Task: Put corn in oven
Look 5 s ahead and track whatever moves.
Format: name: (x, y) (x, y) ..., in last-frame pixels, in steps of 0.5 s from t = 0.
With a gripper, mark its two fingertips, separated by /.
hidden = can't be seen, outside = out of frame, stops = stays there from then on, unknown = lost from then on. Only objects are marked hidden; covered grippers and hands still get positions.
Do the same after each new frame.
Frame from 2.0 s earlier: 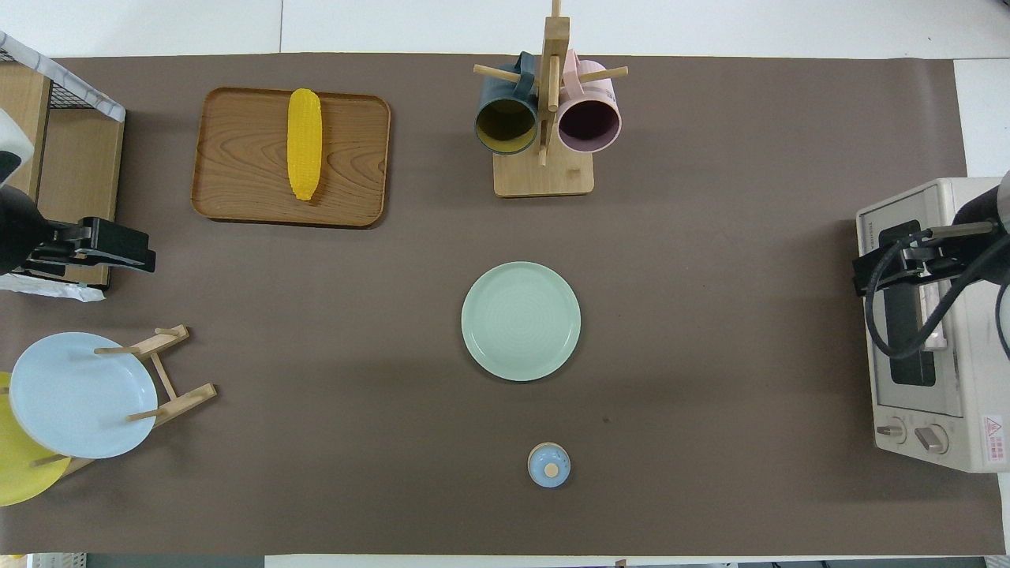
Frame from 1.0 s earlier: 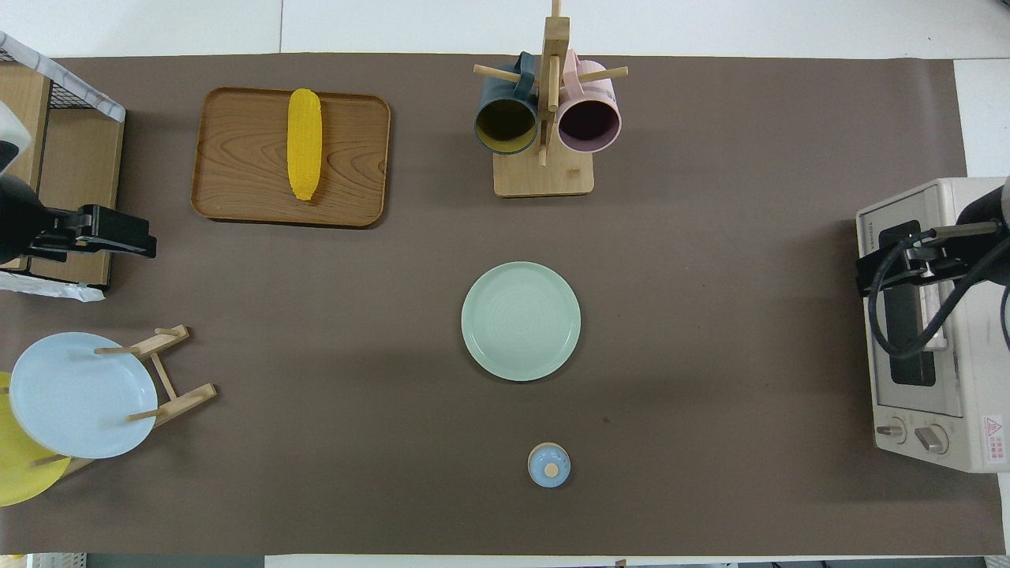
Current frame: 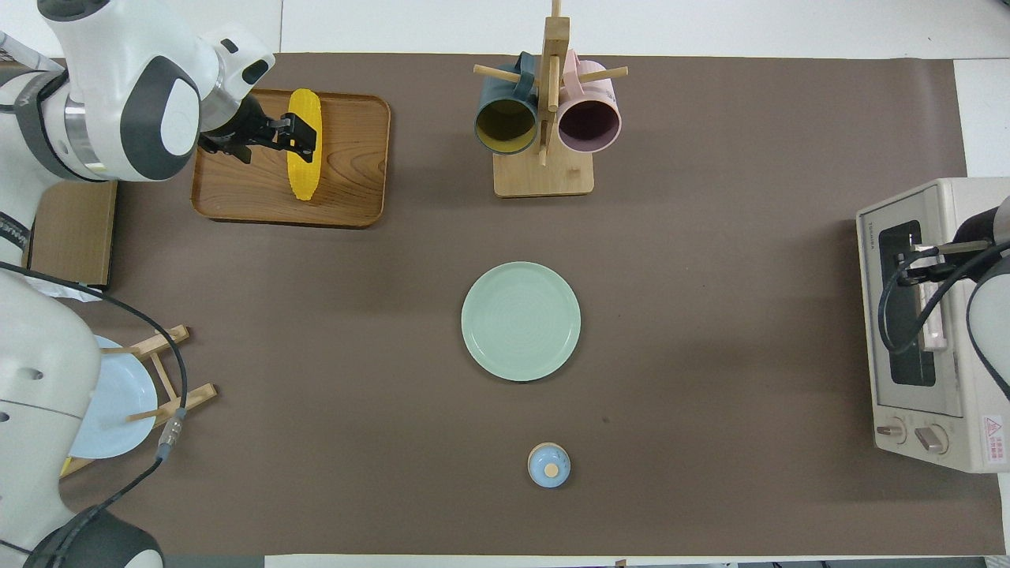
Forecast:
yellow corn cob: (305, 144) (305, 144) (305, 144) (301, 142) (297, 136) (387, 207) (501, 307) (529, 324) stops
toaster oven door: (909, 300) (909, 300) (909, 300) (909, 300) (907, 300) (885, 301) (844, 305) (820, 308) stops
robot's left gripper: (305, 150)/(248, 152) (321, 138)/(268, 140) (328, 139)/(278, 141) (311, 135)/(281, 136) (314, 123)/(280, 128) (408, 206)/(371, 214) (522, 295)/(486, 301) (541, 310)/(508, 313) (540, 315)/(508, 317) (542, 316)/(505, 318) (516, 297)/(457, 304)
robot's right gripper: (905, 276)/(904, 277) (914, 292)/(913, 292) (928, 297)/(927, 297) (932, 300)/(931, 300) (924, 300)/(924, 300) (872, 301)/(872, 301) (800, 304)/(799, 304) (755, 307)/(755, 307) (758, 287)/(753, 288) (828, 285)/(782, 291) (789, 297)/(722, 309)

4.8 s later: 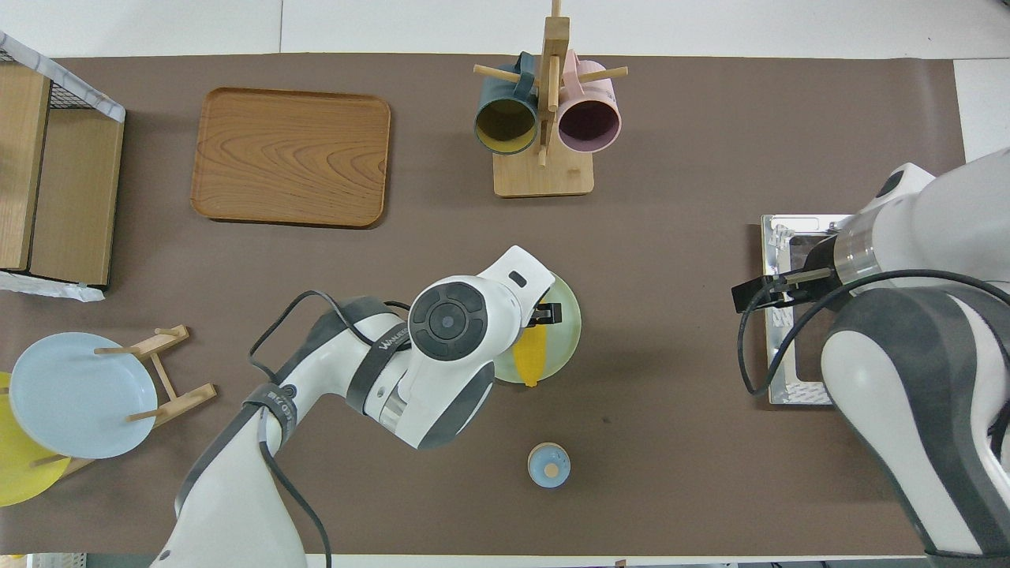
yellow corn cob: (530, 325) (530, 325) hidden (530, 325) (530, 325) (530, 325) (533, 328) (567, 307) (681, 283) (778, 263) hidden
pale green plate: (521, 320) (521, 320) hidden (521, 320) (521, 320) (521, 320) (528, 326) (560, 307) (679, 286) (783, 268) hidden
robot's left gripper: (538, 308)/(481, 312) (436, 266)/(371, 278) (259, 227)/(188, 241) (191, 246)/(113, 253) (179, 281)/(97, 283) (162, 249)/(76, 252) stops
robot's right gripper: (806, 293)/(738, 304) (730, 314)/(661, 321) (591, 337)/(519, 341) (492, 326)/(432, 334) (479, 336)/(432, 346) (478, 346)/(452, 353) (478, 345)/(477, 345) (507, 327)/(505, 327) (628, 266)/(626, 267) (735, 287)/(733, 288) (813, 292)/(811, 293)

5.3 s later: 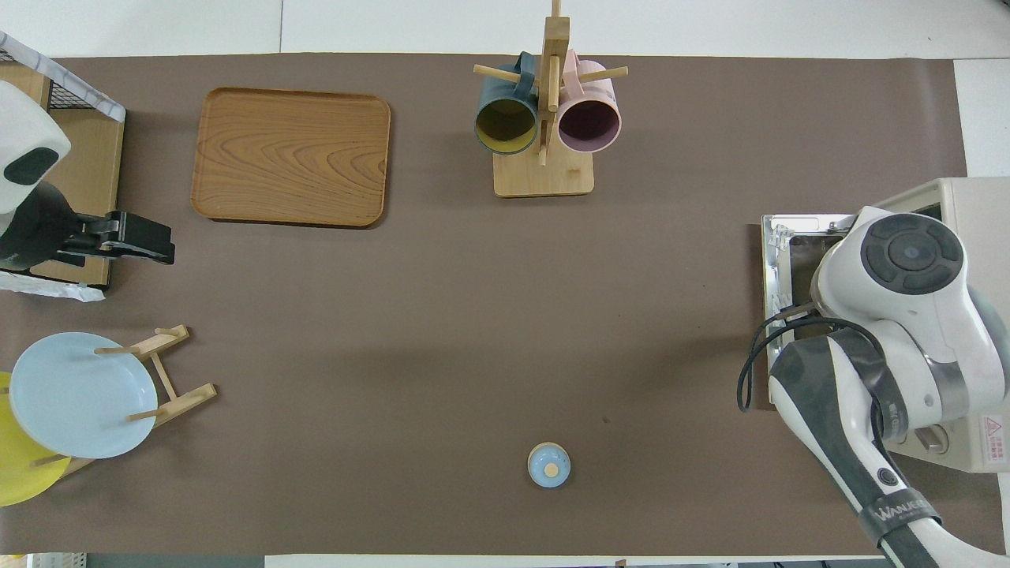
yellow corn cob: hidden hidden hidden hidden (901, 311) (901, 311) (901, 311) (901, 311) (902, 311) (910, 310) (928, 308)
robot's right gripper: (823, 310)/(820, 311) (855, 325)/(853, 326) (874, 327)/(843, 336) (854, 316)/(823, 324) (748, 312)/(748, 313) (736, 334)/(736, 334) (757, 348)/(757, 348) (759, 356)/(758, 356) (761, 357)/(761, 357) (768, 356)/(767, 356) (803, 337)/(803, 337)

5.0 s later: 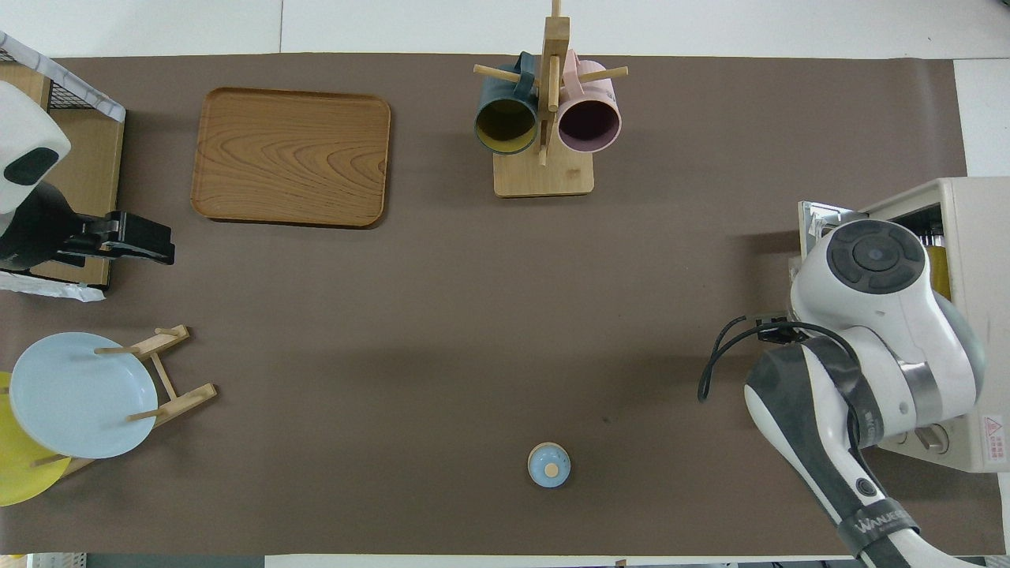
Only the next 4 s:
toaster oven door: (836, 306) (873, 301) (906, 300) stops
robot's right gripper: (802, 338)/(801, 338) (866, 327)/(866, 327) (934, 326)/(933, 326) (943, 326)/(942, 326) (953, 307)/(952, 307) (884, 262)/(883, 262) (898, 266)/(839, 279) (926, 264)/(841, 284) (950, 267)/(860, 281)

